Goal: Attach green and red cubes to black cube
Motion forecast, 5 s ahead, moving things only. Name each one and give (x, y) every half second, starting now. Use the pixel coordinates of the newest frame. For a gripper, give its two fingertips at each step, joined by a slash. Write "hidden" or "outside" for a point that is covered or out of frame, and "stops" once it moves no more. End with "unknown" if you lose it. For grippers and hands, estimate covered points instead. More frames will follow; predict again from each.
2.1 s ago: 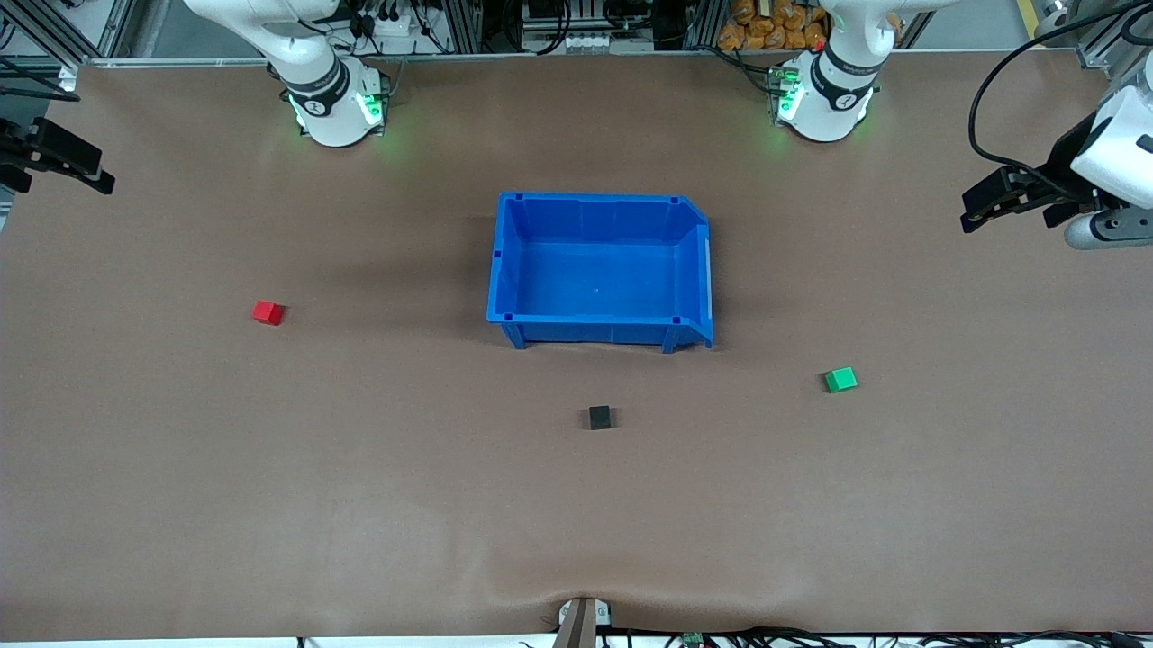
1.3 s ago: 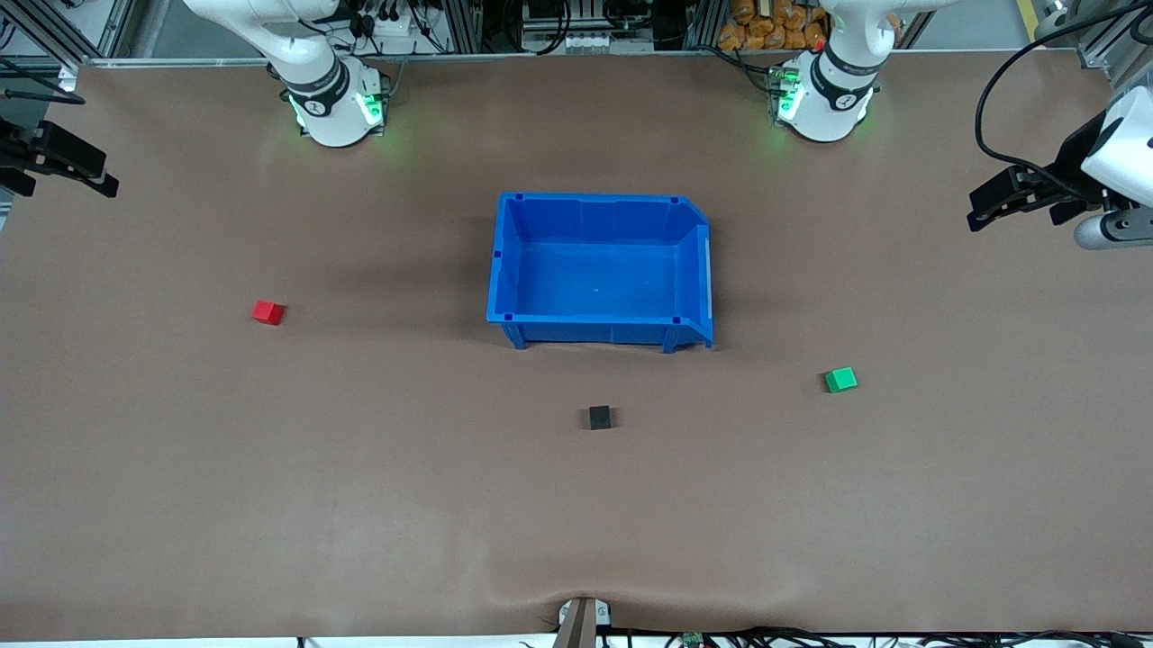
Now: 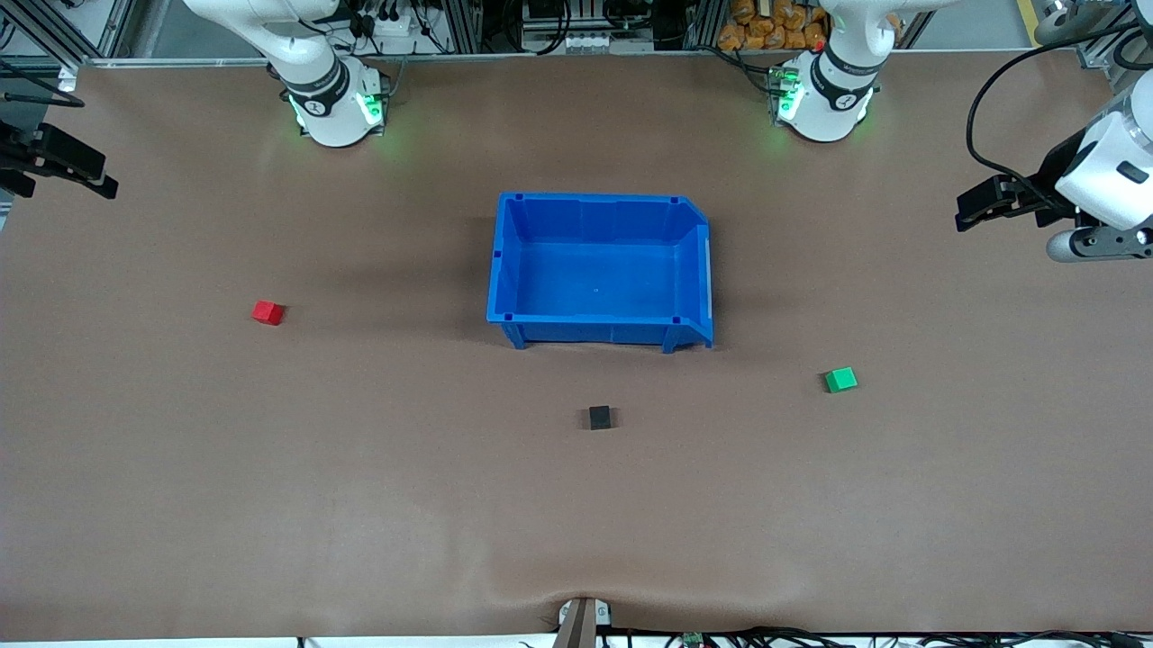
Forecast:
left gripper: (113, 196)/(117, 184) (113, 196)/(117, 185) (115, 198)/(119, 187) (117, 198)/(121, 187) (119, 198)/(123, 187) (123, 200)/(126, 189) (128, 206)/(132, 195) (134, 211)/(137, 200) (140, 217)/(143, 206) (148, 223)/(149, 212) (153, 227)/(155, 216)
right gripper: (957, 227)/(958, 200) (946, 246)/(944, 221) (903, 291)/(901, 269) (885, 311)/(884, 293) (868, 332)/(866, 316) (854, 350)/(852, 336) (843, 365)/(841, 351) (833, 381)/(830, 367) (826, 392)/(823, 378) (830, 395)/(829, 380) (840, 402)/(843, 383)

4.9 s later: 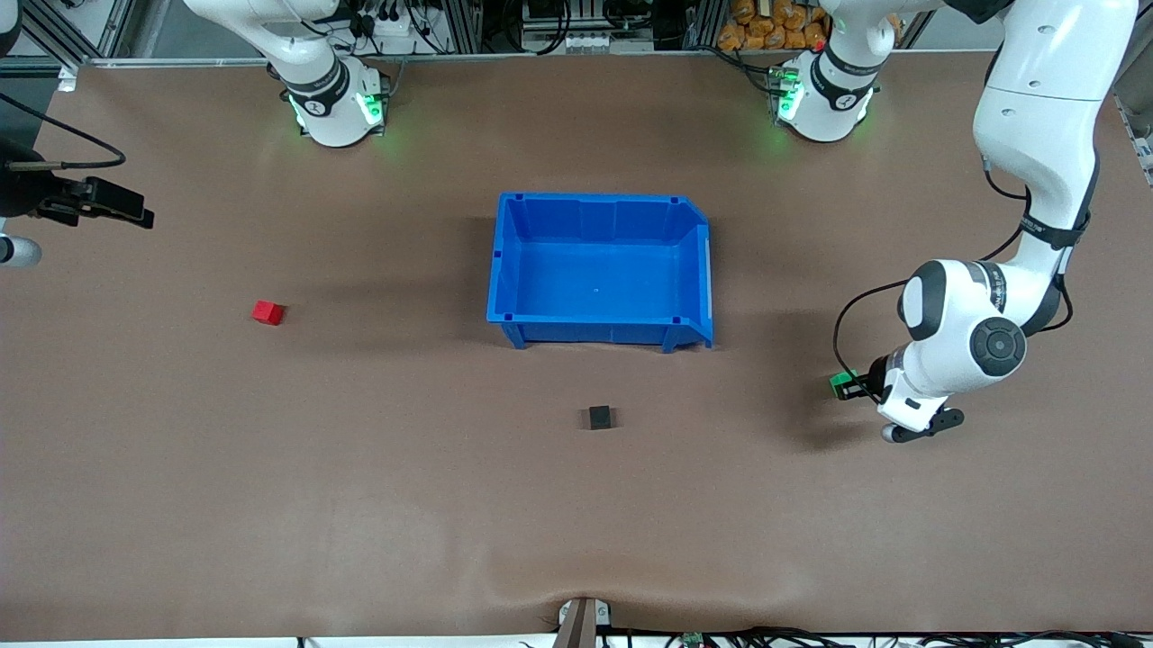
green cube: (841, 383) (836, 402) (799, 430) (738, 435) (683, 432) (656, 428) (638, 423) (627, 419) (621, 417) stops
left gripper: (151, 225)/(153, 214) (160, 235)/(162, 225) (171, 246)/(173, 236) (180, 252)/(182, 241) (189, 259)/(191, 250) (196, 264)/(197, 254) (199, 271)/(201, 261) (200, 279)/(202, 270) (207, 286)/(209, 277) (211, 291)/(212, 281) (219, 296)/(220, 285)
right gripper: (839, 398)/(841, 380) (839, 418)/(844, 396) (808, 449)/(809, 421) (747, 454)/(749, 425) (690, 447)/(692, 420) (664, 442)/(665, 415) (646, 436)/(647, 411) (635, 433)/(635, 408) (629, 430)/(628, 406) (624, 428)/(622, 403) (672, 428)/(667, 407)

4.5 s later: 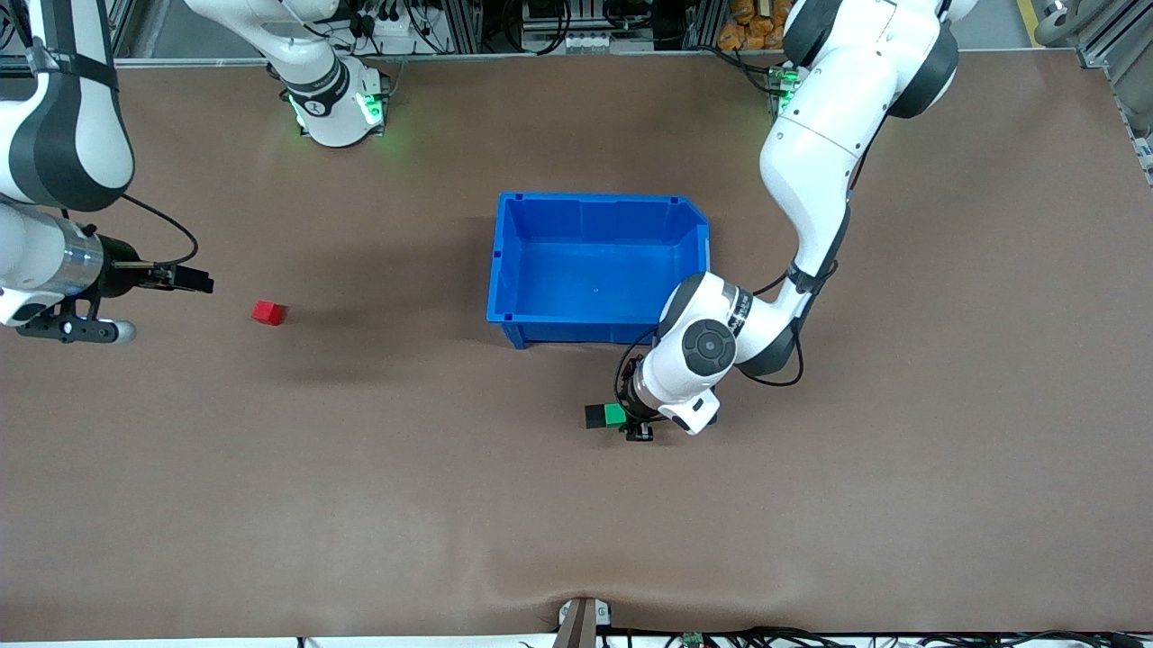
left gripper: (211, 292)/(213, 281) (219, 296)/(221, 285) (227, 300)/(229, 289) (235, 303)/(237, 293) (240, 307)/(241, 296) (237, 312)/(239, 301) (234, 313)/(236, 302) (234, 312)/(236, 302) (236, 314)/(239, 304) (239, 318)/(242, 307) (245, 325)/(248, 314)
right gripper: (623, 428)/(622, 403) (676, 428)/(670, 407) (729, 428)/(718, 412) (790, 413)/(777, 395) (856, 400)/(839, 381) (927, 376)/(909, 360) (977, 343)/(964, 329) (983, 321)/(974, 308) (999, 304)/(994, 290) (1019, 265)/(1014, 249) (1011, 236)/(1008, 216)

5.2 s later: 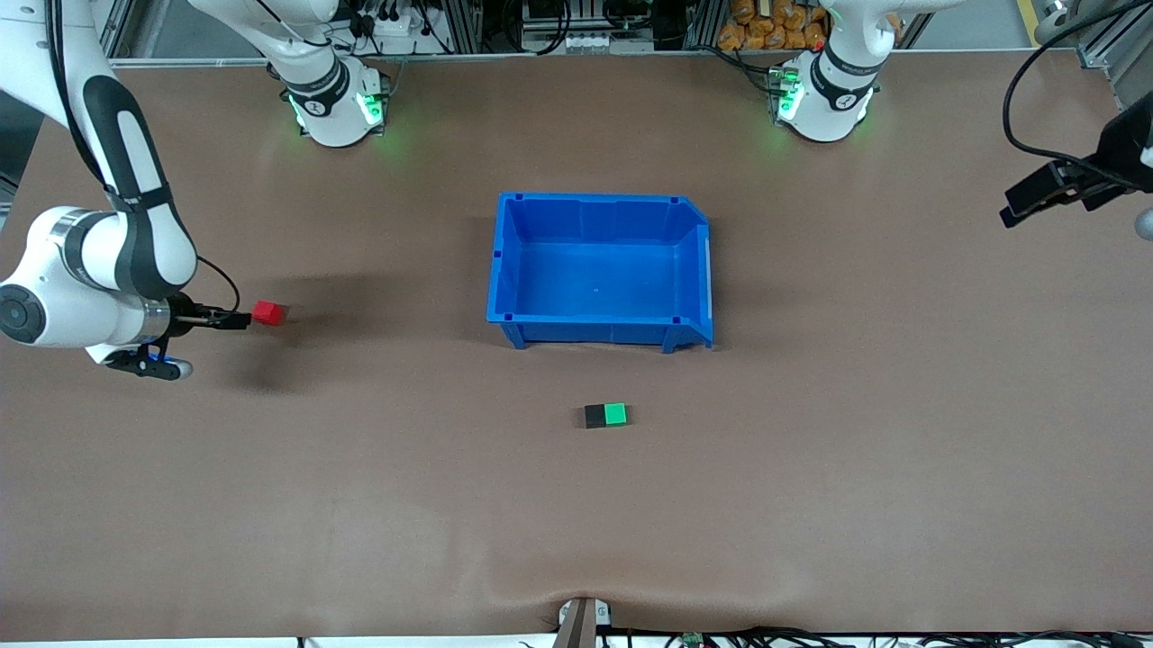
left gripper: (247, 328)/(250, 317) (252, 331)/(256, 319) (257, 334)/(261, 321) (264, 336)/(266, 322) (271, 335)/(274, 322) (276, 334)/(277, 319) (278, 333)/(279, 316) (273, 332)/(275, 314) (268, 330)/(268, 310) stops
right gripper: (1005, 227)/(1003, 205) (986, 222)/(985, 197) (967, 218)/(967, 189) (961, 216)/(961, 185) (965, 216)/(965, 185) stops

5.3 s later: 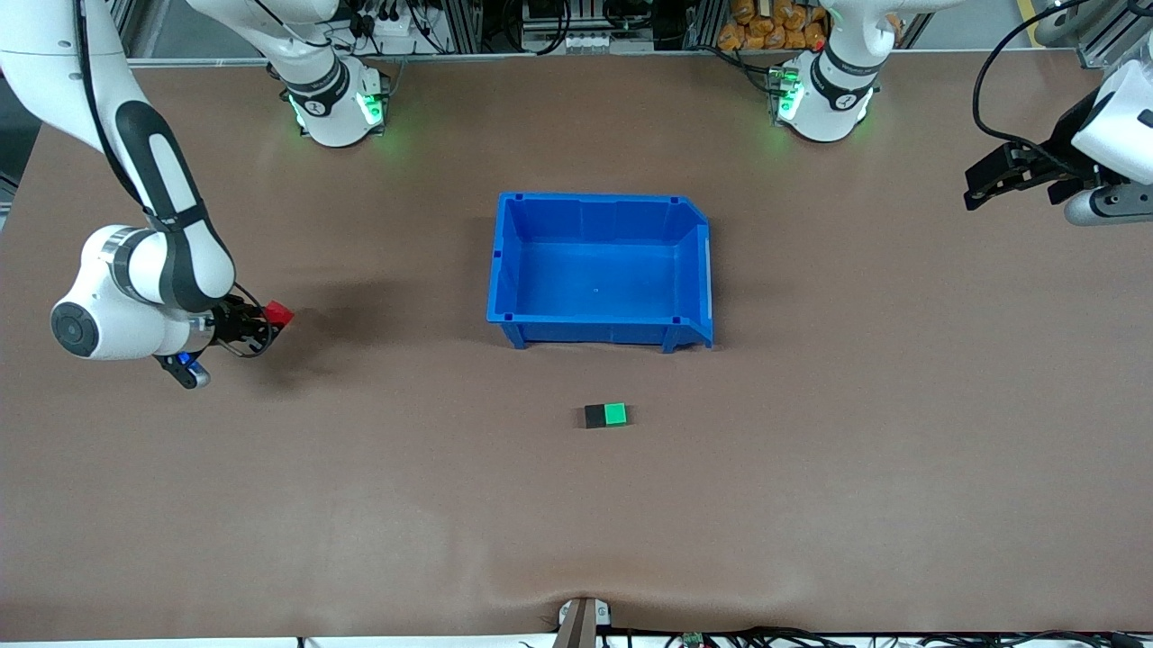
red cube: (277, 315) (295, 320) (310, 325) (322, 330) (336, 337) (351, 347) (366, 355) (383, 361) (398, 367) (413, 374) (425, 381)
left gripper: (272, 333)/(265, 308) (290, 337)/(282, 313) (305, 341)/(297, 317) (318, 347)/(311, 322) (331, 353)/(325, 328) (344, 363)/(340, 338) (360, 371)/(355, 346) (378, 377)/(374, 352) (392, 382)/(389, 358) (406, 388)/(404, 364) (418, 395)/(417, 370)

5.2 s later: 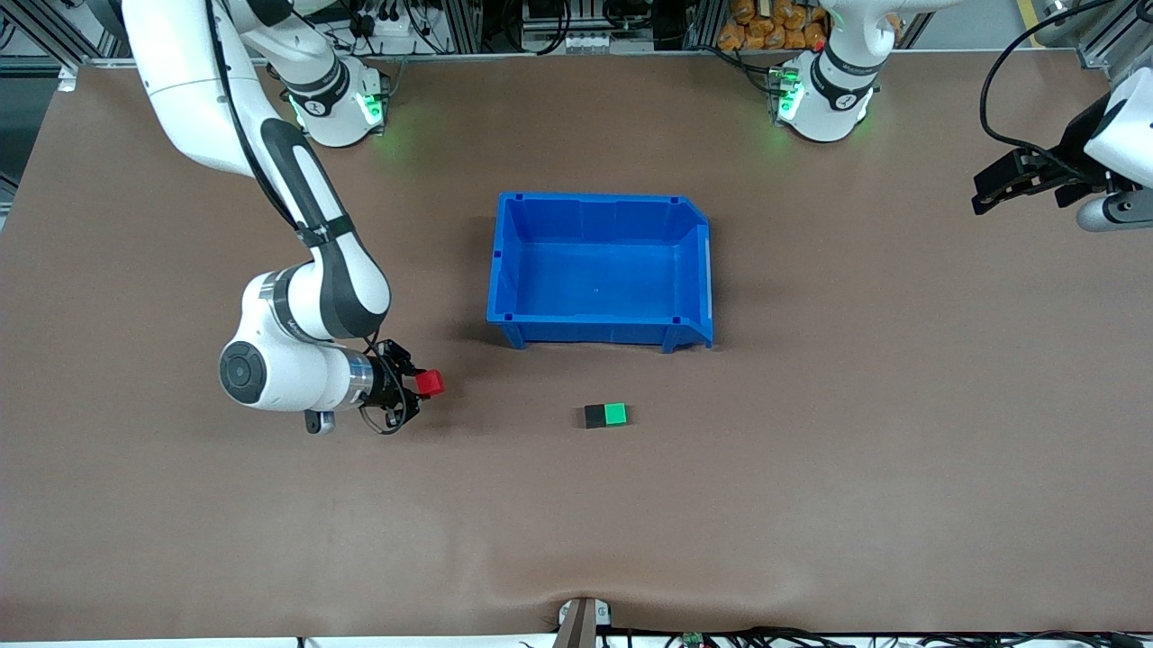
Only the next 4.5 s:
red cube: (429, 383) (450, 392) (466, 401) (481, 410) (498, 417) (515, 423) (527, 424) (538, 423) (549, 421) (559, 418)
left gripper: (422, 398)/(422, 373) (441, 405)/(443, 380) (458, 414)/(459, 388) (474, 422)/(476, 397) (491, 430)/(494, 405) (508, 435)/(511, 410) (519, 437)/(523, 411) (530, 435)/(535, 410) (542, 434)/(547, 409) (550, 431)/(556, 406)

